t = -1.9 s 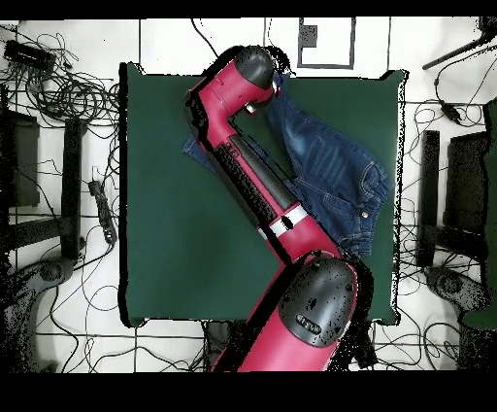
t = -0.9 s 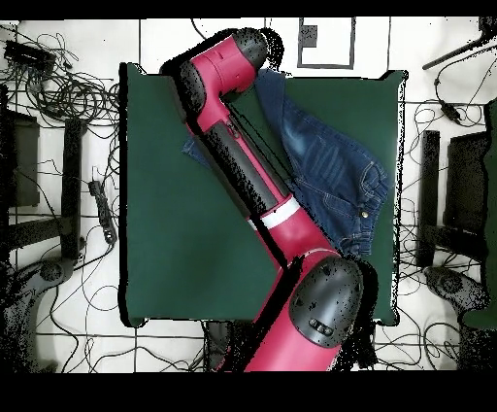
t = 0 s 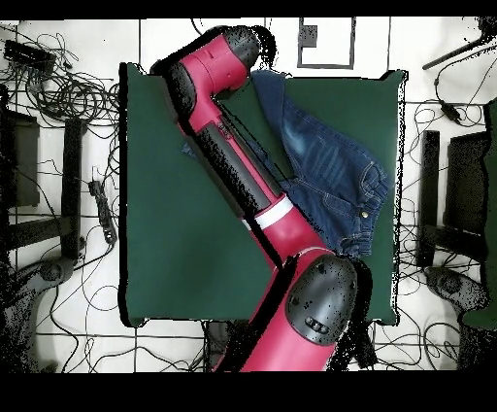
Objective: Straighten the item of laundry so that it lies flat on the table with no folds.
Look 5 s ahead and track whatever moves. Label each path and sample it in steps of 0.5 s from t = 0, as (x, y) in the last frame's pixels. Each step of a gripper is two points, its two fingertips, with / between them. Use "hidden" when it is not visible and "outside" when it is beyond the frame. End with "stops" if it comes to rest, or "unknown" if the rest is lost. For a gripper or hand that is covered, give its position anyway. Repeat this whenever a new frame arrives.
gripper: (219, 101)/(208, 110) (225, 107)/(214, 116) (233, 113)/(223, 123) (235, 118)/(226, 129) (234, 123)/(226, 133) (231, 130)/(231, 130) (223, 129)/(223, 129) (211, 128)/(211, 128) (203, 127)/(203, 127) (205, 124)/(197, 135) (210, 123)/(202, 135)

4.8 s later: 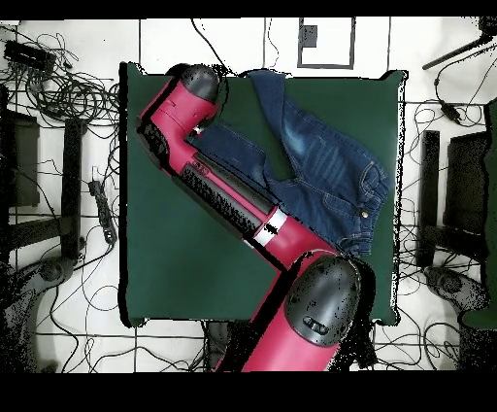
blue denim jeans: (302, 173) (300, 171) (299, 170) (299, 170) (299, 170) (299, 170) (298, 170) (294, 171) (290, 172) (282, 172) (275, 172)
gripper: (210, 123)/(202, 135) (211, 119)/(204, 131) (211, 118)/(209, 122) (211, 120)/(211, 120) (211, 120)/(211, 120) (210, 120)/(210, 120) (205, 120)/(205, 120) (184, 128)/(184, 128) (172, 132)/(172, 132) (153, 138)/(153, 138) (143, 141)/(143, 141)

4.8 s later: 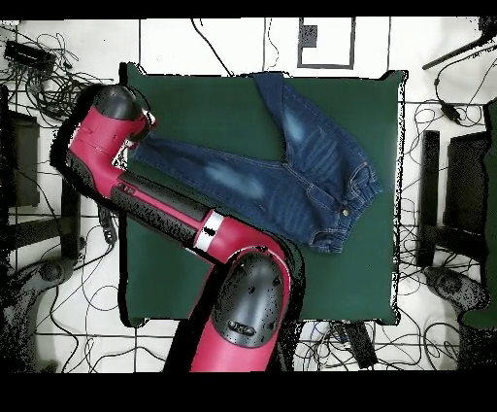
gripper: (146, 140)/(146, 140) (143, 141)/(143, 141) (149, 143)/(149, 143) (163, 135)/(152, 145) (173, 133)/(162, 143) (218, 130)/(206, 141) (254, 128)/(242, 137) (255, 138)/(244, 148) (265, 149)/(254, 160) (280, 152)/(269, 163) (286, 161)/(276, 173)

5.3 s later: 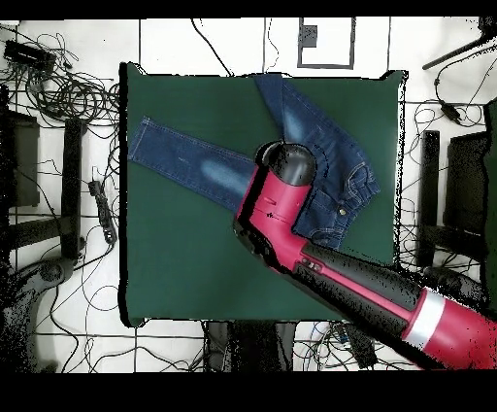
blue denim jeans: (270, 171) (270, 171) (270, 171) (270, 171) (270, 171) (270, 171) (270, 171) (270, 171) (278, 173) (295, 179) (310, 184)
gripper: (290, 168)/(280, 180) (310, 178)/(299, 190) (320, 191)/(309, 202) (325, 200)/(315, 212) (327, 200)/(318, 212) (321, 212)/(314, 224) (319, 215)/(317, 219) (318, 217)/(318, 217) (328, 220)/(328, 220) (359, 223)/(359, 223) (383, 234)/(383, 234)

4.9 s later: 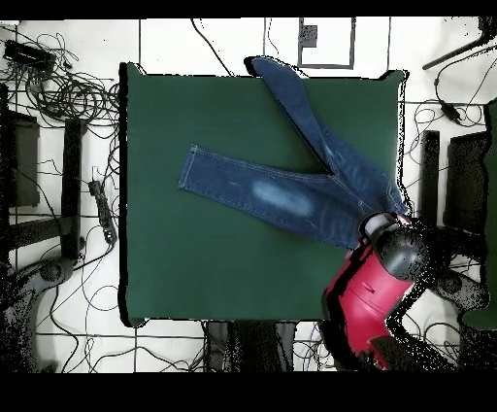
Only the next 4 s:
gripper: (383, 233)/(383, 233) (388, 233)/(374, 242) (388, 239)/(373, 249) (388, 234)/(373, 242) (377, 192)/(362, 201) (351, 171)/(338, 181) (324, 151)/(313, 162) (326, 157)/(315, 168) (377, 152)/(364, 165)

